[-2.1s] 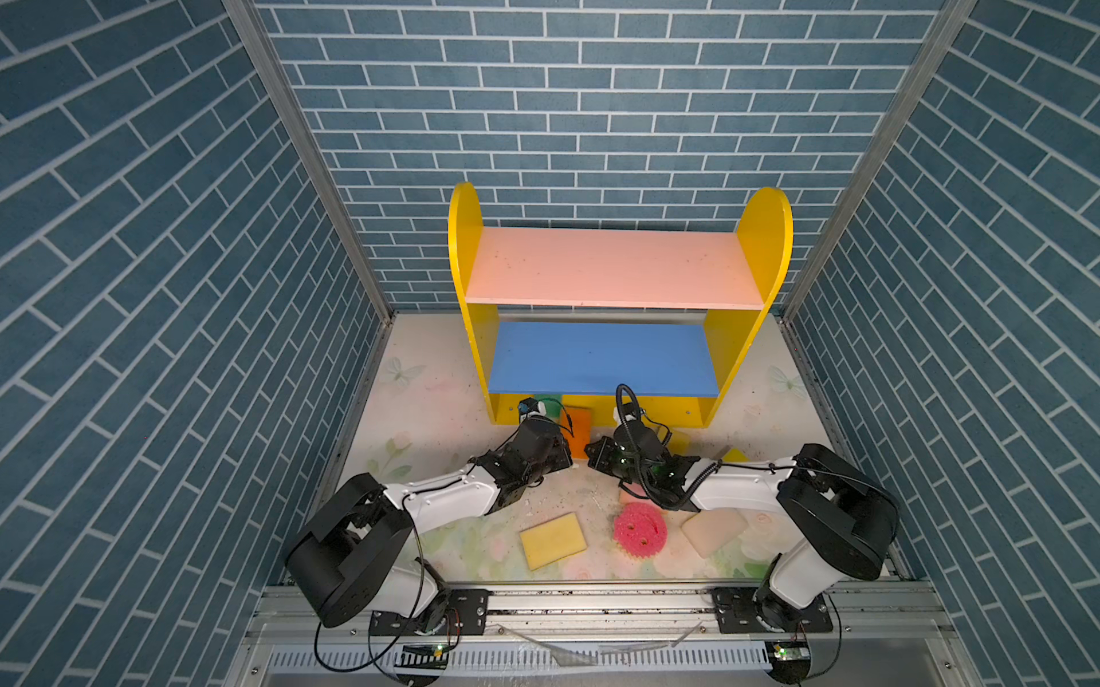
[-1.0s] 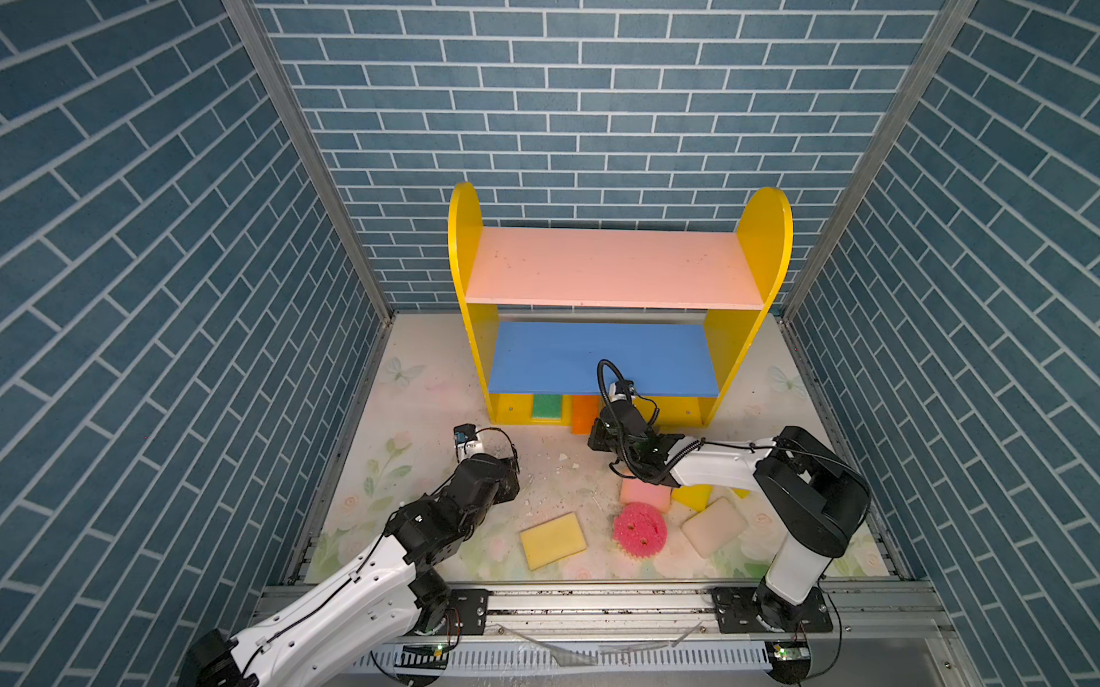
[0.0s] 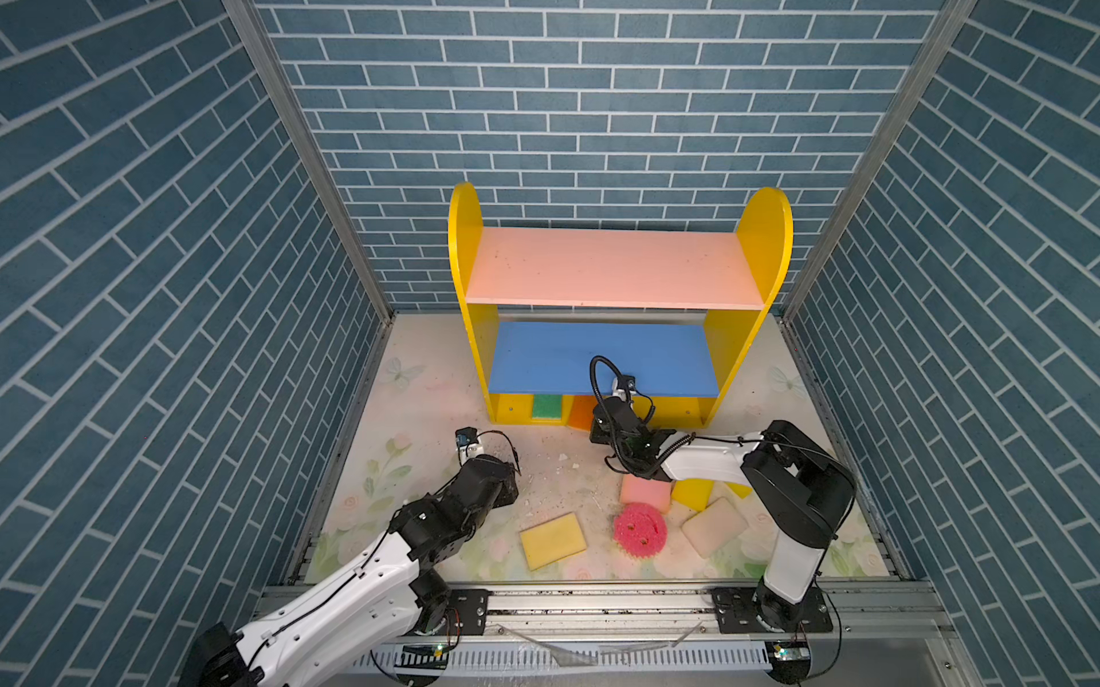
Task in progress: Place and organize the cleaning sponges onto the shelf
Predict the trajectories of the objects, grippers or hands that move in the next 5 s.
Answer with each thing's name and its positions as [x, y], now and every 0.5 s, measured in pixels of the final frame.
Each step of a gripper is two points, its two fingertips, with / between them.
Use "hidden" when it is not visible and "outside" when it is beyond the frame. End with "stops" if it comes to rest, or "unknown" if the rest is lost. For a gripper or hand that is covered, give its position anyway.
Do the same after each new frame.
robot's right gripper: [600, 414]/[608, 415] [590, 442]/[590, 442] [586, 449]/[586, 449] [586, 437]/[587, 437] [592, 438]/[592, 438] [590, 430]/[590, 430] [594, 428]/[595, 428] [595, 423]/[595, 423] [595, 423]/[595, 423] [593, 439]/[593, 439] [606, 426]/[606, 426]

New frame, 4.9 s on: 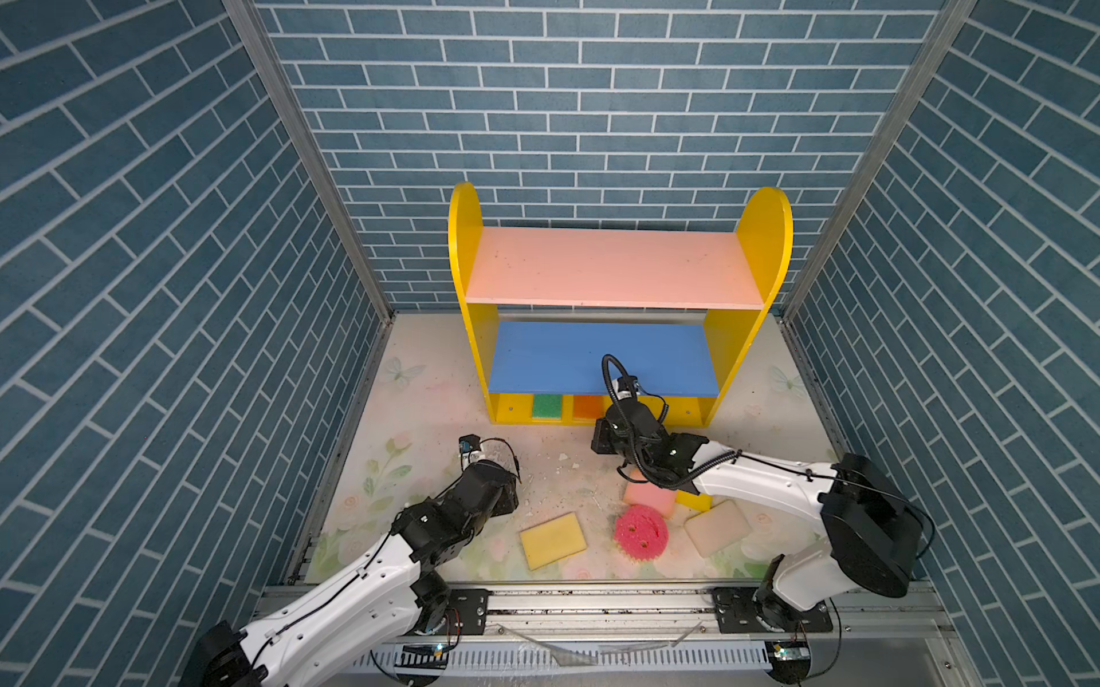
orange and pale yellow sponge: [552, 541] [552, 541] [552, 541] [552, 541] [553, 541] [553, 541] [554, 532] [561, 507] [568, 481] [570, 465] [566, 457]
robot's left gripper: [488, 484]/[514, 478] [497, 489]/[528, 488] [483, 487]/[518, 482] [478, 485]/[518, 474] [464, 497]/[503, 485] [464, 500]/[505, 488] [470, 498]/[511, 487] [489, 471]/[530, 467] [538, 455]/[570, 461] [546, 454]/[576, 459] [535, 454]/[565, 457]
robot's right gripper: [598, 422]/[598, 422] [590, 470]/[609, 465] [552, 523]/[572, 509] [549, 525]/[568, 511] [547, 522]/[567, 509] [562, 522]/[582, 511] [569, 515]/[570, 514] [590, 465]/[590, 465] [589, 457]/[589, 457] [587, 448]/[588, 448] [584, 440]/[585, 440]

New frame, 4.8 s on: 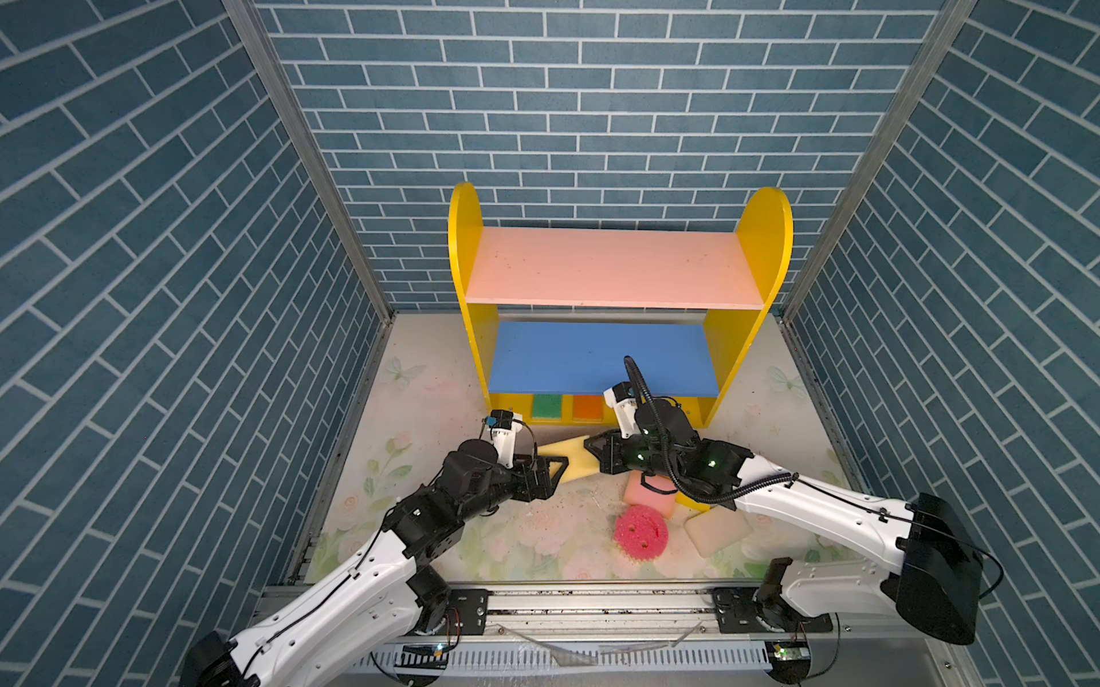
orange and pale yellow sponge: [569, 459] [562, 455] [559, 465] [548, 464] [543, 453] [553, 440] [558, 436] [562, 433] [578, 431] [568, 431] [552, 425]
robot's left gripper: [533, 458]/[567, 461] [548, 453]/[558, 454] [549, 448]/[554, 450] [544, 447]/[547, 449] [544, 442]/[547, 444] [562, 436]/[564, 439] [555, 427]/[578, 451] [479, 430]/[524, 443] [488, 443]/[520, 434] [519, 436]/[537, 430] [529, 433]/[541, 427]
robot's right gripper: [586, 443]/[586, 443] [578, 439]/[586, 438] [605, 433]/[621, 435] [583, 446]/[602, 454] [551, 422]/[566, 440] [544, 420]/[550, 431] [544, 418]/[545, 418] [552, 421]/[553, 421] [576, 410]/[577, 410] [571, 414]/[572, 414] [548, 408]/[548, 408]

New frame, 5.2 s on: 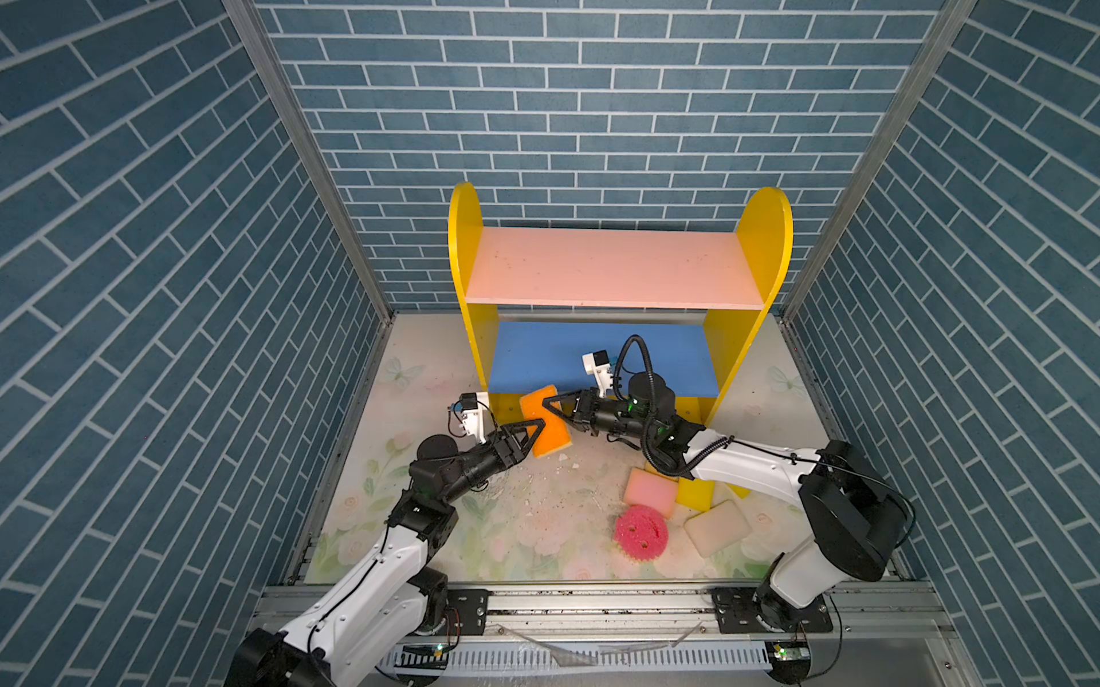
orange and pale yellow sponge: [545, 421] [543, 420] [541, 419] [548, 425] [583, 440] [611, 440] [619, 428] stops
robot's left gripper: [532, 428]/[543, 422] [536, 417]/[538, 417] [534, 418]/[535, 417] [530, 420]/[538, 417] [505, 418]/[524, 417] [497, 430]/[519, 426] [497, 433]/[520, 429] [497, 436]/[520, 431] [493, 438]/[516, 433] stops
robot's right gripper: [543, 403]/[544, 404] [542, 402]/[546, 408] [557, 420]/[565, 426] [558, 437]/[558, 438] [599, 463]/[600, 463] [625, 463]/[626, 463] [629, 437]/[630, 438] [634, 438]/[635, 438] [634, 438]/[643, 441] [642, 430]/[656, 435] [631, 459]/[632, 459]

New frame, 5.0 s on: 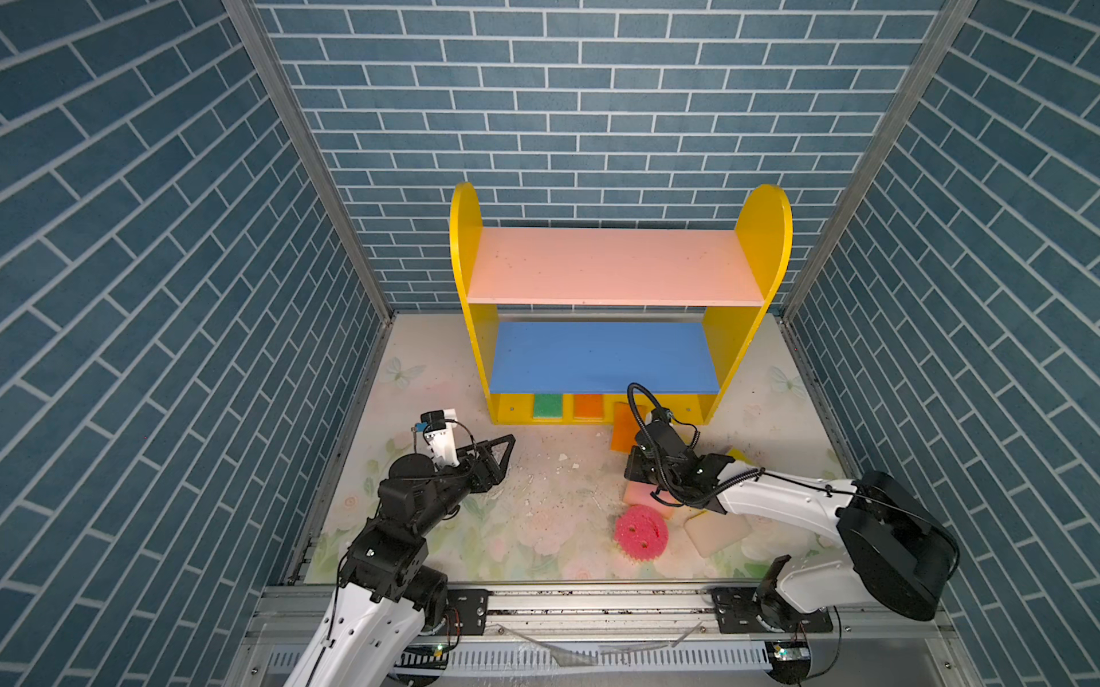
orange and pale yellow sponge: [627, 428] [627, 428] [627, 419] [628, 414] [628, 412] [626, 409] [626, 405] stops
robot's right gripper: [631, 459]/[632, 459] [631, 461]/[632, 461] [637, 445]/[637, 445] [630, 434]/[631, 434] [632, 445]/[633, 445] [633, 448]/[633, 448] [629, 436]/[629, 436] [630, 430]/[630, 430] [634, 437]/[634, 437] [626, 429]/[626, 429] [627, 420]/[627, 420]

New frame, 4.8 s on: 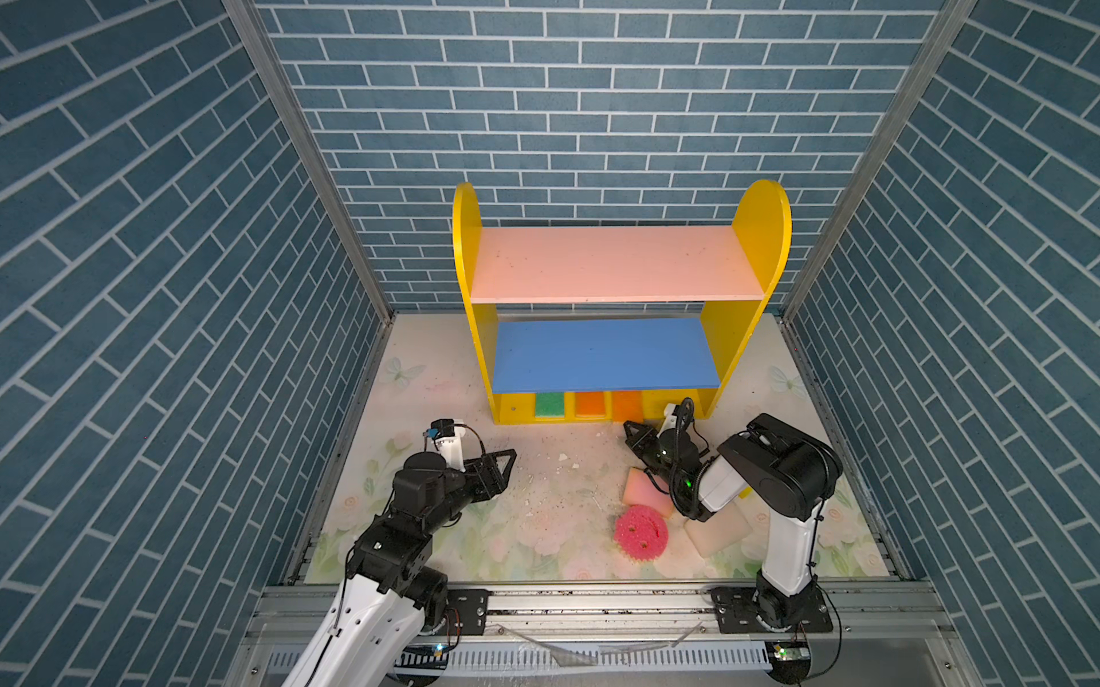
yellow sponge: [669, 447] [667, 443] [667, 443] [667, 443] [667, 443] [667, 443] [667, 443] [667, 443] [671, 443] [667, 436] [619, 399]
robot's right gripper: [627, 424]/[627, 424] [629, 418]/[629, 418] [629, 418]/[629, 418] [635, 422]/[635, 422] [618, 411]/[619, 411] [650, 453]/[670, 462] [684, 439]/[701, 450] [674, 443]/[681, 447] [683, 449]/[683, 449] [684, 434]/[684, 434] [627, 401]/[628, 401]

